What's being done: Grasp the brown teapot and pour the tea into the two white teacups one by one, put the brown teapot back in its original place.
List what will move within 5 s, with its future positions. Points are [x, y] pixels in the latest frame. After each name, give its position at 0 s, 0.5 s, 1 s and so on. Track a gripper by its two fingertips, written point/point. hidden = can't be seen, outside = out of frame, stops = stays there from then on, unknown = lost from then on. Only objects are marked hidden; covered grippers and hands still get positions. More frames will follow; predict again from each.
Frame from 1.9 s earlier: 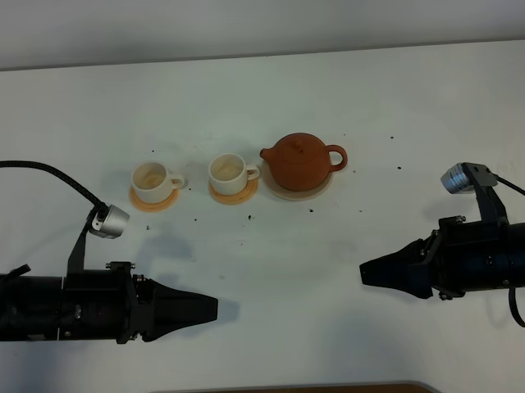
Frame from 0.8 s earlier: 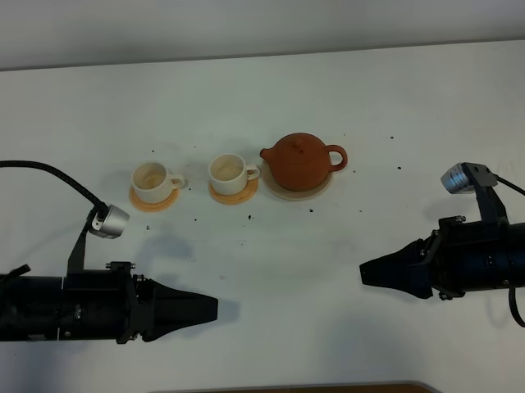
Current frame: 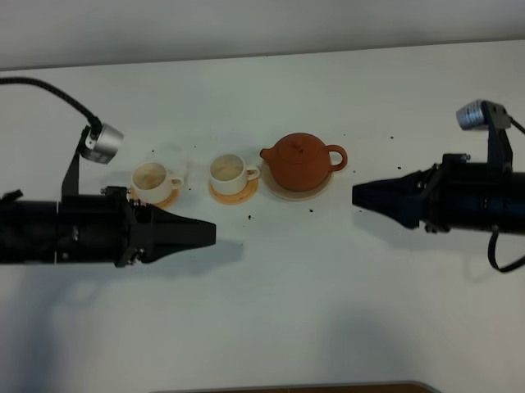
right gripper: [353, 201]/[353, 190] [363, 151]/[362, 140] [382, 115]/[381, 104] [402, 83]/[399, 71] [417, 78]/[414, 65] [409, 94]/[402, 83] [389, 109]/[373, 96] [376, 138]/[356, 124] [352, 149]/[340, 134] [337, 143]/[327, 133] [342, 150]/[332, 139]

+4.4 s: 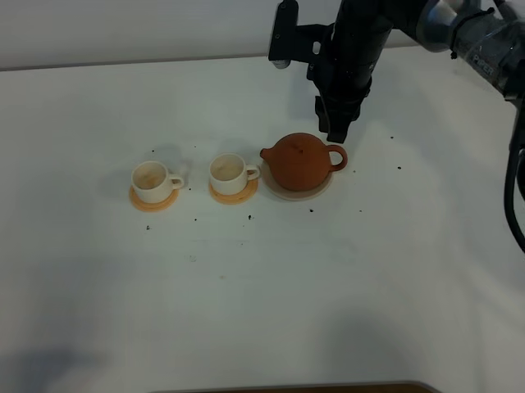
right gripper: [336, 141]/[326, 131] [340, 148]/[331, 137] [345, 155]/[336, 144] [350, 163]/[341, 150] [349, 167]/[340, 154] [347, 171]/[338, 157] [345, 174]/[337, 160] [342, 173]/[334, 159] [343, 173]/[337, 161] [344, 173]/[340, 163] [345, 173]/[340, 164]

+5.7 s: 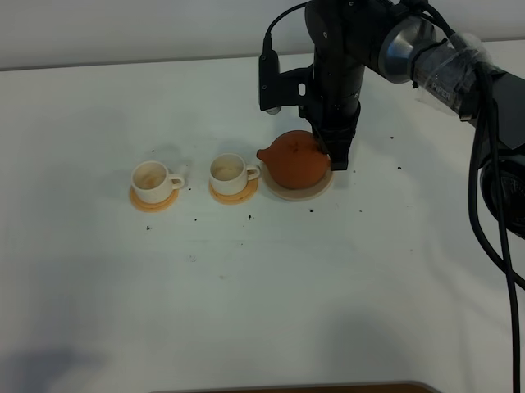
brown clay teapot: [299, 160] [294, 148] [288, 132] [251, 125] [213, 127] [190, 130] [186, 126] [180, 134] [185, 121] [184, 126] [182, 126]
right gripper: [340, 169]/[336, 160] [335, 160]/[331, 152] [330, 147]/[326, 139] [294, 147]/[291, 139] [257, 157]/[255, 147] [235, 165]/[234, 155] [234, 166]/[232, 154] [232, 171]/[231, 160] [239, 159]/[236, 148] stops

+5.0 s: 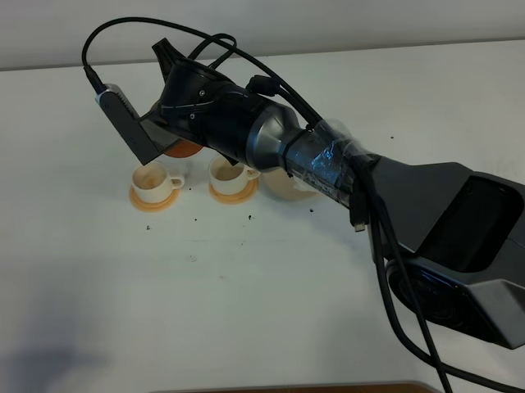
brown clay teapot: [182, 126] [180, 131] hidden hidden hidden hidden hidden hidden hidden [180, 115] hidden
right gripper: [236, 160]/[234, 150] [234, 160]/[231, 150] [235, 153]/[233, 142] [235, 151]/[232, 140] [234, 148]/[232, 137] [234, 145]/[231, 135] [232, 143]/[230, 133] [231, 141]/[229, 130] [231, 138]/[228, 127] stops

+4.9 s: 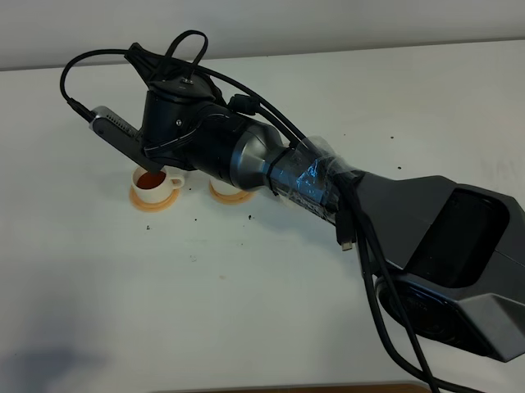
brown clay teapot: hidden hidden [179, 110] hidden hidden [186, 131] [187, 126] [196, 137] [191, 155] [202, 124] [213, 94]
right gripper: [230, 134]/[227, 124] [229, 133]/[226, 122] [228, 129]/[226, 119] [229, 134]/[227, 123] [230, 146]/[228, 135] [237, 157]/[234, 146] [238, 165]/[235, 155] [239, 172]/[237, 161] [232, 186]/[231, 174] [242, 161]/[241, 149] [252, 135]/[250, 124]

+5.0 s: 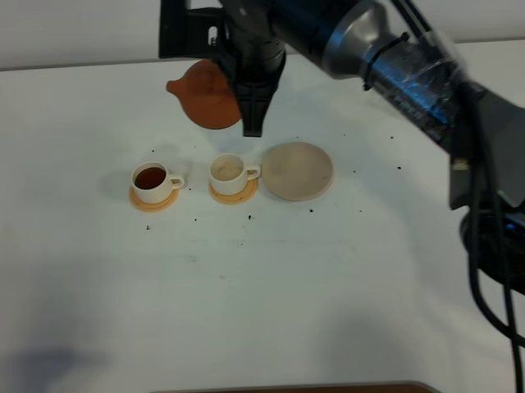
brown clay teapot: [213, 94] [245, 117] [276, 140] [278, 143] [271, 140] [268, 135] [267, 133] hidden hidden [267, 135] [262, 132]
right gripper: [252, 135]/[250, 124] [281, 156]/[279, 144] [310, 178]/[307, 165] [314, 183]/[311, 171] [310, 183]/[308, 171] [310, 179]/[308, 166] [311, 178]/[308, 166] [309, 177]/[307, 164] [308, 172]/[306, 159] [307, 164]/[304, 152] [302, 160]/[300, 148]

